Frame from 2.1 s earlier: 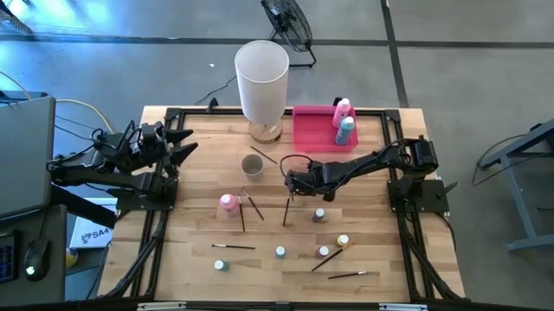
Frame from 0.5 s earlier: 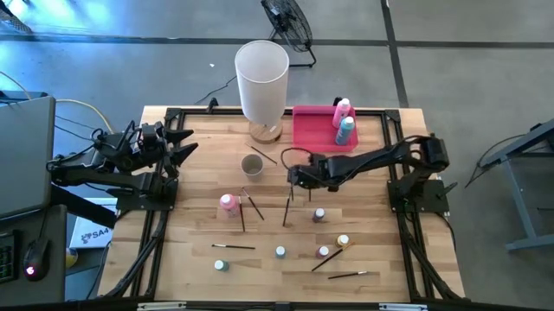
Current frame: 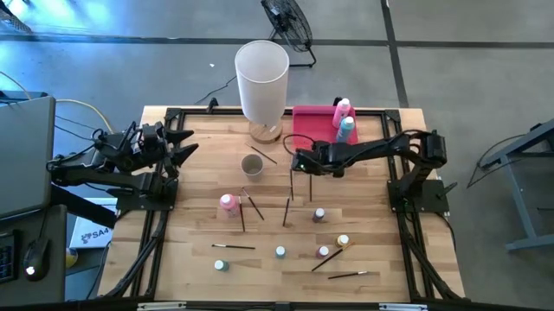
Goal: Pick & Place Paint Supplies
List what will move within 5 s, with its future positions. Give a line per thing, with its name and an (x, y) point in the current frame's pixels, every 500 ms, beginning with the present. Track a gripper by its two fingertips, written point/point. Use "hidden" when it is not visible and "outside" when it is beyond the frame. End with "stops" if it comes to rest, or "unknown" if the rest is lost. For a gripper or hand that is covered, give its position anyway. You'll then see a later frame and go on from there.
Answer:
short dark paintbrush: (311, 185) (311, 185) (311, 185) (311, 185) (309, 184) (307, 182) (293, 166) (276, 147) (272, 153) (272, 157) (272, 159)
robot's left gripper: (194, 132)/(198, 144) (194, 132)/(198, 144) (194, 132)/(198, 144) (194, 132)/(198, 144) (194, 132)/(198, 144) (194, 132)/(198, 144) (194, 133)/(198, 145) (202, 142)/(204, 155) (230, 150)/(232, 163) (245, 151)/(244, 163) (263, 149)/(259, 162)
robot's right gripper: (310, 167)/(312, 167) (309, 162)/(314, 163) (309, 166)/(313, 166) (309, 166)/(312, 166) (309, 166)/(309, 166) (307, 162)/(307, 162) (297, 144)/(297, 144) (278, 122)/(278, 122) (273, 135)/(273, 134) (272, 142)/(272, 142) (271, 145)/(271, 145)

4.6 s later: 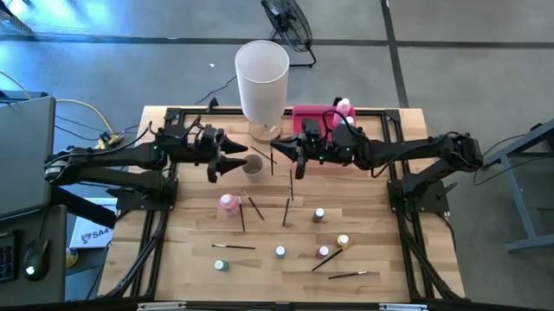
short dark paintbrush: (272, 158) (272, 159) (272, 159) (272, 159) (272, 159) (272, 161) (273, 162) (269, 159) (259, 154) (250, 149) (246, 149)
robot's left gripper: (249, 149)/(247, 161) (264, 149)/(261, 162) (276, 150)/(273, 162) (277, 151)/(275, 160) (277, 152)/(276, 156) (277, 153)/(276, 155) (277, 154)/(276, 155) (276, 153)/(276, 154) (268, 141)/(268, 142) (257, 143)/(257, 143) (244, 141)/(244, 142)
robot's right gripper: (272, 143)/(272, 143) (271, 146)/(271, 146) (271, 146)/(271, 146) (272, 146)/(272, 145) (272, 146)/(272, 145) (272, 145)/(272, 145) (271, 146)/(271, 145) (273, 147)/(274, 143) (295, 139)/(295, 133) (301, 140)/(301, 134) (301, 132)/(303, 126)

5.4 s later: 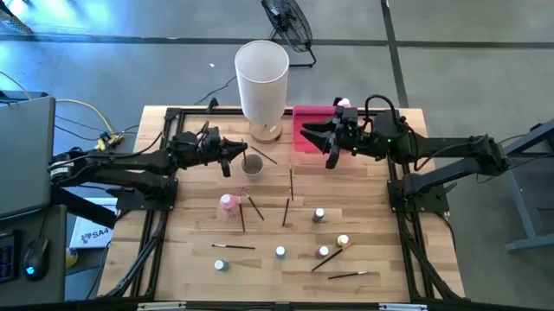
short dark paintbrush: (244, 150) (252, 156) (252, 158) (257, 164) stops
robot's left gripper: (249, 145)/(249, 146) (257, 153)/(258, 153) (257, 155)/(258, 156) (256, 154)/(257, 156) (258, 153)/(259, 155) (260, 145)/(260, 147) (241, 133)/(240, 136) (206, 126)/(206, 129) (192, 124)/(193, 127) stops
robot's right gripper: (302, 131)/(303, 126) (302, 131)/(303, 125) (302, 131)/(303, 126) (302, 131)/(303, 126) (302, 131)/(303, 126) (303, 131)/(304, 126) (305, 128)/(307, 122) (300, 116)/(303, 111) (304, 98)/(307, 95) stops

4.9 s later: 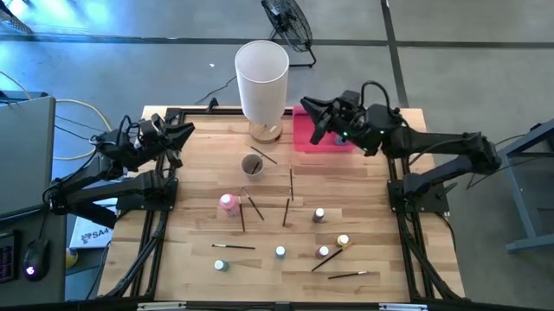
robot's right gripper: (303, 100)/(304, 98) (293, 100)/(293, 100) (290, 124)/(291, 124) (287, 141)/(287, 141) (289, 143)/(289, 143) (287, 152)/(288, 152) (287, 158)/(287, 158) (290, 161)/(290, 160) (285, 167)/(291, 166) (287, 163)/(292, 162) (287, 161)/(291, 160)

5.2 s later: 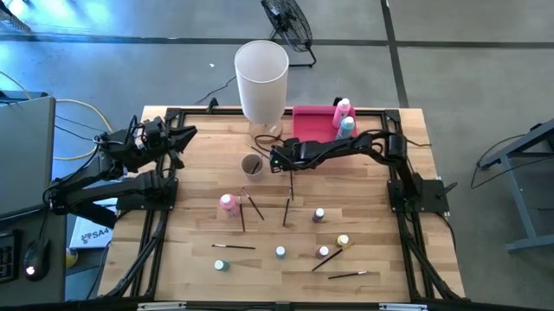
thin dark paintbrush: (292, 183) (293, 183) (296, 182) (297, 181) (295, 178) (289, 170) (274, 162) (260, 156) (255, 154) (252, 159) (251, 161)
robot's right gripper: (287, 162)/(292, 162) (289, 161)/(291, 160) (288, 162)/(288, 162) (288, 163)/(288, 163) (286, 156)/(286, 156) (283, 149)/(283, 149) (270, 143)/(270, 143) (260, 137)/(260, 137) (254, 136)/(255, 136) (250, 145)/(250, 145) (251, 152)/(251, 152)

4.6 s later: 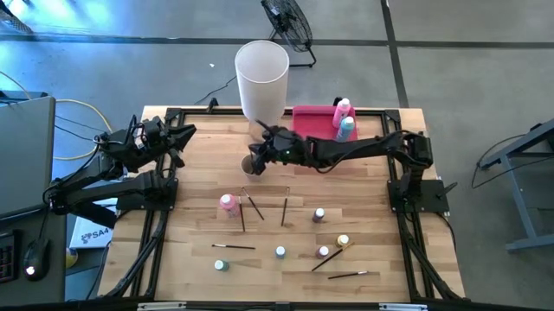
robot's right gripper: (250, 147)/(250, 146) (251, 153)/(251, 152) (250, 154)/(250, 154) (248, 155)/(251, 151) (253, 135)/(256, 132) (269, 143)/(272, 140) (277, 159)/(279, 156) (277, 173)/(279, 171) (276, 165)/(280, 165) (287, 167)/(291, 168) (277, 169)/(280, 168)

